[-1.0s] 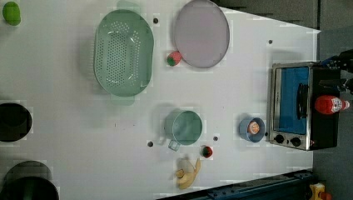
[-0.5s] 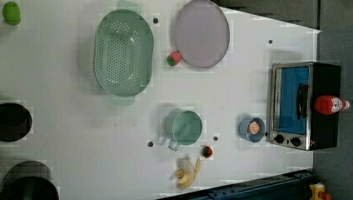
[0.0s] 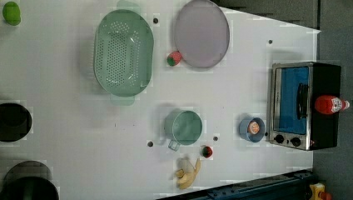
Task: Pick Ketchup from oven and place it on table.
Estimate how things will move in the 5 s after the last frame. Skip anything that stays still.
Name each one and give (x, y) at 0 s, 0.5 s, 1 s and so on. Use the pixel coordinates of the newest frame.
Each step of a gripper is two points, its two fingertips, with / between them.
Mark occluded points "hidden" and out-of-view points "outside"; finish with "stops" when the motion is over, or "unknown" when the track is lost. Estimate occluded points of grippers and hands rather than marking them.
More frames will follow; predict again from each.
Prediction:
red ketchup bottle: (330, 104) (330, 104) (330, 104) (330, 105) (329, 106) (343, 104) hidden (339, 58) (281, 76) (261, 89) (244, 96)
black robot gripper: outside outside (343, 95)/(344, 111) (334, 92)/(336, 118) (317, 97)/(319, 116) (332, 97)/(334, 114) outside (310, 65)/(338, 87) (259, 87)/(285, 103) (243, 97)/(263, 111) (228, 101)/(241, 116)

